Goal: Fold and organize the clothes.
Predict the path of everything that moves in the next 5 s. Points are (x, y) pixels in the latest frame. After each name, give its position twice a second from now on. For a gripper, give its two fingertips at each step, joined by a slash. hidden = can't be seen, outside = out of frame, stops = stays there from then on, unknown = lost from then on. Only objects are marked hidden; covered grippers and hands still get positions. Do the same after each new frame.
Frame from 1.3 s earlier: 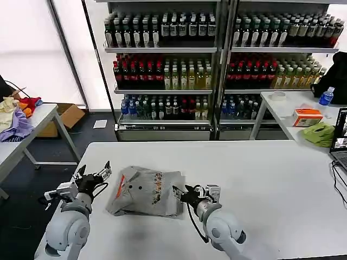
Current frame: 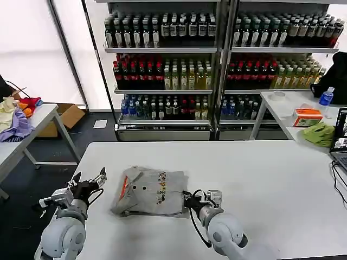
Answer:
folded grey printed shirt: (152, 193) (152, 193) (152, 193) (152, 193) (154, 193) (164, 193) (196, 187) (204, 185) stops
robot's left gripper: (84, 171)/(104, 167) (86, 171)/(106, 167) (87, 173)/(107, 169) (86, 174)/(106, 170) (86, 174)/(106, 170) (85, 174)/(105, 169) (89, 173)/(108, 169) (90, 175)/(110, 170) stops
robot's right gripper: (182, 191)/(183, 191) (190, 190)/(190, 190) (179, 187)/(196, 184) (181, 192)/(181, 192) (182, 193)/(182, 193) (192, 192)/(192, 192) (218, 180)/(235, 176) (230, 174)/(246, 169) (219, 180)/(234, 177) (222, 192)/(237, 192) (219, 182)/(237, 183)

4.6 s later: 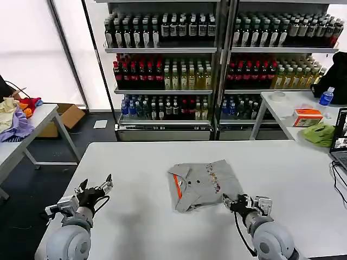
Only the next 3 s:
robot's left gripper: (91, 178)/(111, 174) (92, 176)/(112, 171) (90, 177)/(110, 173) (90, 179)/(110, 175) (90, 178)/(111, 174) (88, 175)/(110, 171) (87, 172)/(108, 168)
robot's right gripper: (223, 193)/(238, 193) (219, 175)/(237, 175) (205, 165)/(222, 165) (198, 169)/(214, 168) (209, 155)/(227, 152) (236, 154)/(256, 154) (254, 159)/(276, 160)

